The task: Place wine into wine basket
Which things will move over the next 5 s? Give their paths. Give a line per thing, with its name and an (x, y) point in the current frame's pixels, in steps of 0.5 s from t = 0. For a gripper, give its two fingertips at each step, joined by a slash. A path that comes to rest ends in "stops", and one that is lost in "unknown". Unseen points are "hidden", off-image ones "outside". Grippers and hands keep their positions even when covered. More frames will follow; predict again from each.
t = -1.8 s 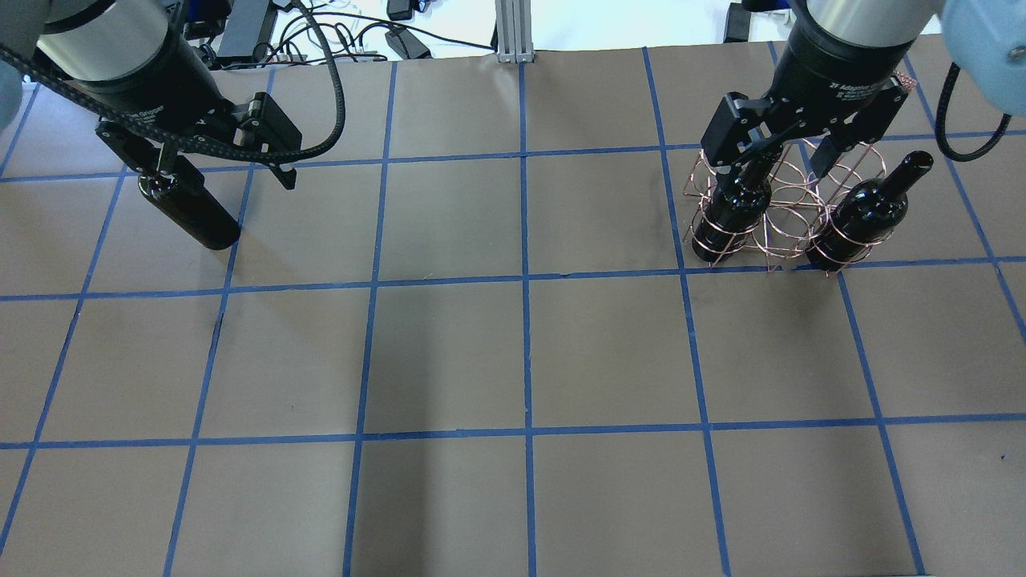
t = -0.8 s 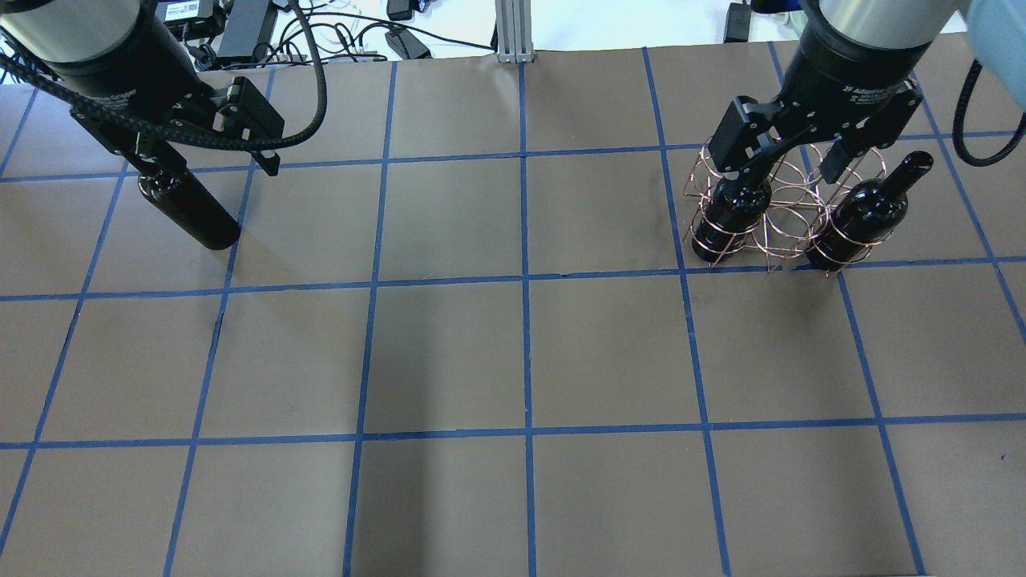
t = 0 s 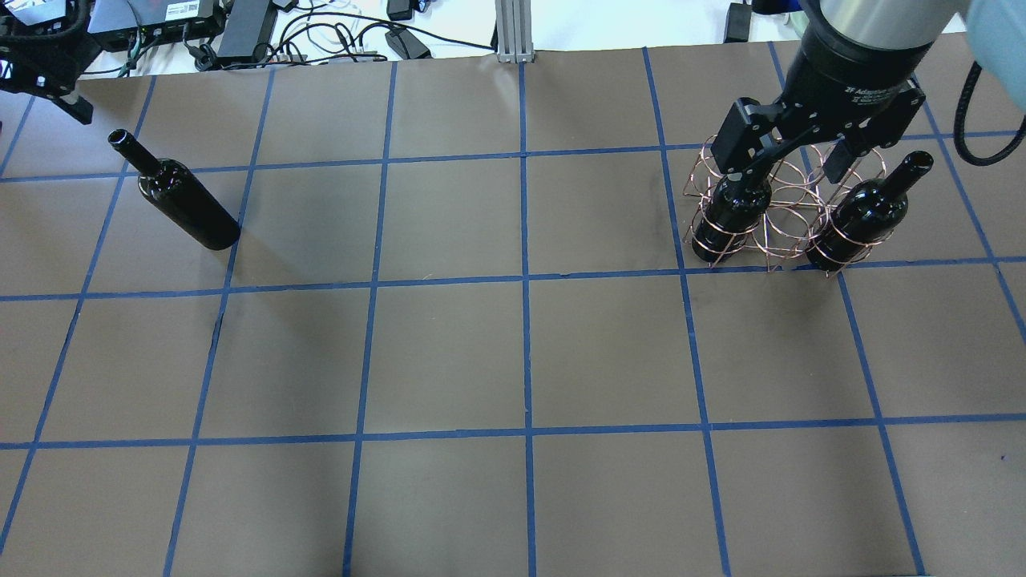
dark wine bottle: (183, 197) (183, 197) (183, 197) (183, 197) (183, 197) (183, 197) (181, 196) (220, 203) (292, 217) (363, 231) (418, 267)
robot's left gripper: (7, 131)/(91, 116) (18, 147)/(88, 135) (83, 148)/(146, 141) (100, 150)/(158, 144) (102, 149)/(158, 146) (103, 155)/(156, 152) (115, 157)/(150, 154) (121, 152)/(144, 151) (212, 151)/(236, 146) (317, 182)/(342, 175) (399, 247)/(424, 237)

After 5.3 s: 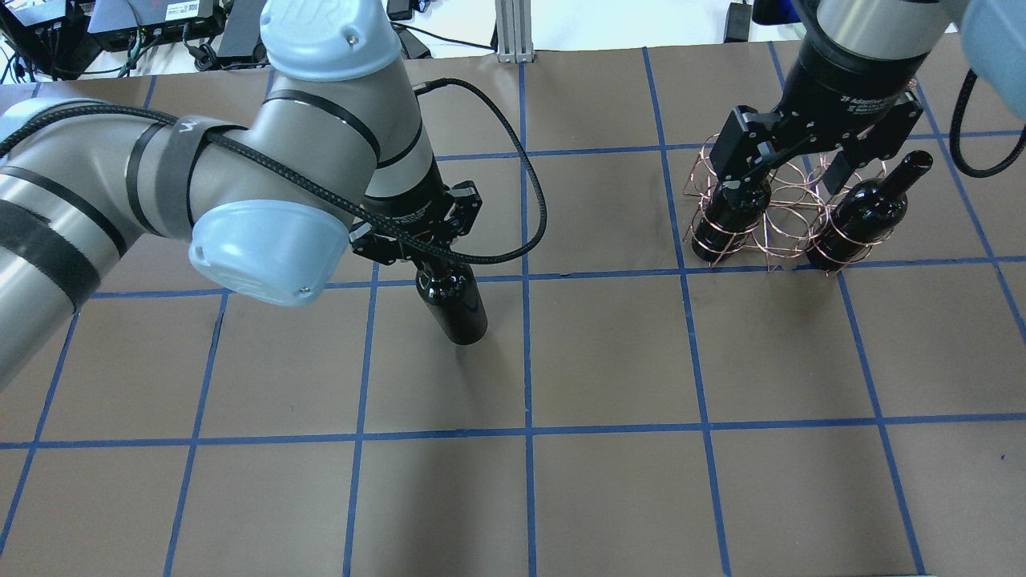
dark wine bottle: (449, 295) (473, 311) (482, 323) (484, 330) (480, 332) (485, 337) stops
robot's left gripper: (426, 267)/(451, 257) (449, 282)/(473, 270) (465, 294)/(489, 282) (457, 304)/(480, 292) (459, 307)/(483, 295) (464, 311)/(488, 298) (466, 310)/(489, 297) (466, 311)/(489, 299) (466, 313)/(492, 299) (444, 306)/(505, 273) (373, 216)/(444, 182)
robot's right gripper: (734, 200)/(826, 188) (734, 200)/(825, 188) (734, 200)/(825, 188) (734, 199)/(825, 188) (732, 200)/(823, 188) (732, 200)/(823, 188) (732, 197)/(824, 186) (728, 190)/(820, 180) (729, 172)/(819, 161) stops

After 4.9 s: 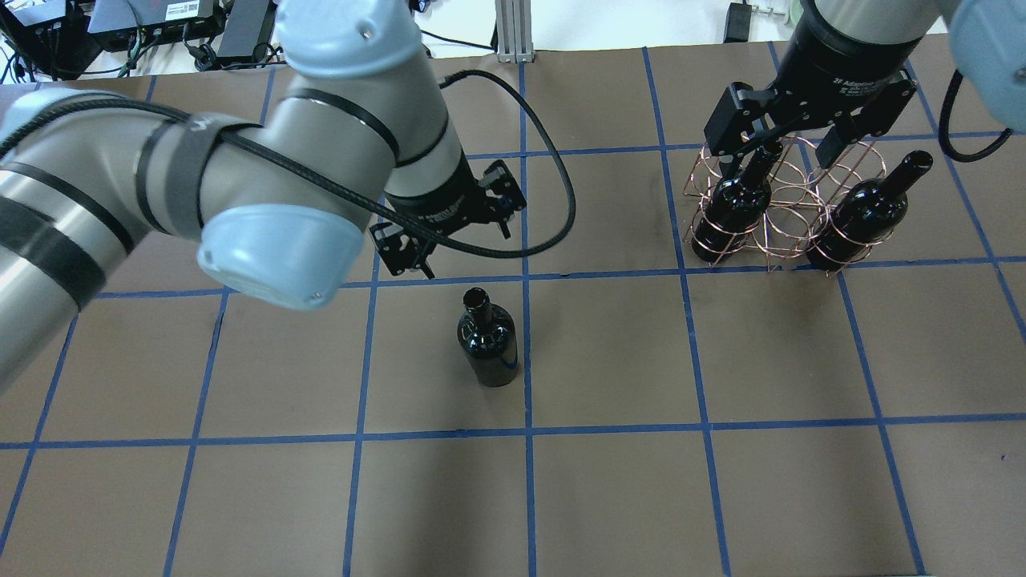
robot's left gripper: (403, 238)/(472, 201) (174, 148)/(252, 125) (39, 141)/(130, 129) (17, 168)/(111, 157) (12, 180)/(106, 168) (12, 180)/(106, 169) (12, 180)/(106, 169) stops
robot's right gripper: (729, 173)/(819, 162) (717, 177)/(806, 167) (628, 191)/(718, 182) (506, 251)/(593, 238) (453, 297)/(538, 287) (439, 293)/(518, 284) (448, 310)/(521, 301) (450, 317)/(513, 310) (453, 318)/(500, 313) (458, 319)/(496, 315) (464, 319)/(491, 316)

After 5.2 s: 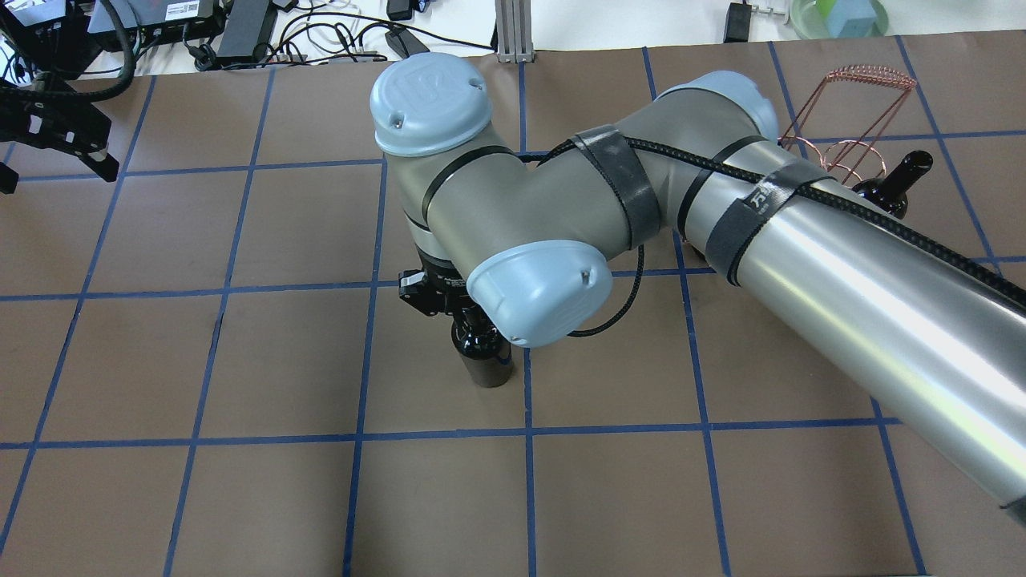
dark wine bottle: (483, 338) (490, 327) (552, 275) (664, 258) (754, 231) (831, 201) (850, 166) (839, 160) (832, 161) (829, 169) (824, 176)
robot's left gripper: (18, 186)/(111, 175) (20, 186)/(113, 174) (46, 184)/(138, 171) (187, 181)/(278, 164) (222, 166)/(313, 152) (181, 154)/(272, 142) (180, 158)/(270, 150) stops
robot's right gripper: (464, 319)/(490, 316) (476, 291)/(503, 288) (538, 247)/(566, 241) (665, 221)/(695, 213) (762, 194)/(794, 186) (873, 157)/(905, 150) (889, 119)/(919, 112) (873, 109)/(902, 103) (867, 115)/(895, 109) (861, 123)/(887, 117) (855, 129)/(881, 123)

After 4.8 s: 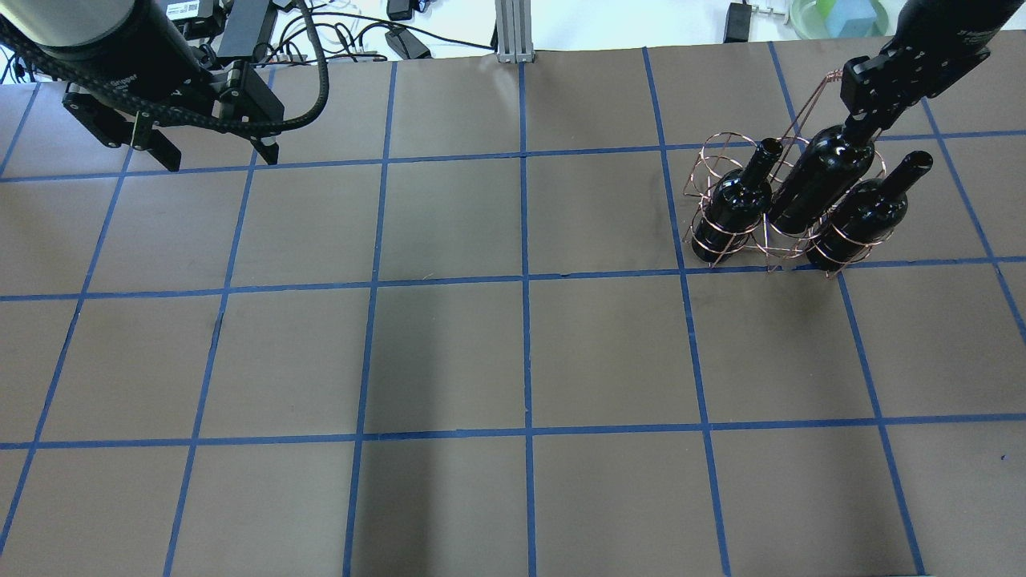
dark wine bottle: (826, 173) (821, 179) (814, 188) (808, 196) (804, 202) stops
robot's right gripper: (858, 126)/(884, 120) (852, 132)/(877, 127) (843, 142)/(868, 137) (837, 149)/(861, 145) (831, 155)/(855, 151) (826, 162)/(849, 158) (834, 162)/(872, 153) (840, 135)/(919, 114) (773, 140)/(865, 123) (725, 157)/(817, 142) (697, 155)/(782, 138)

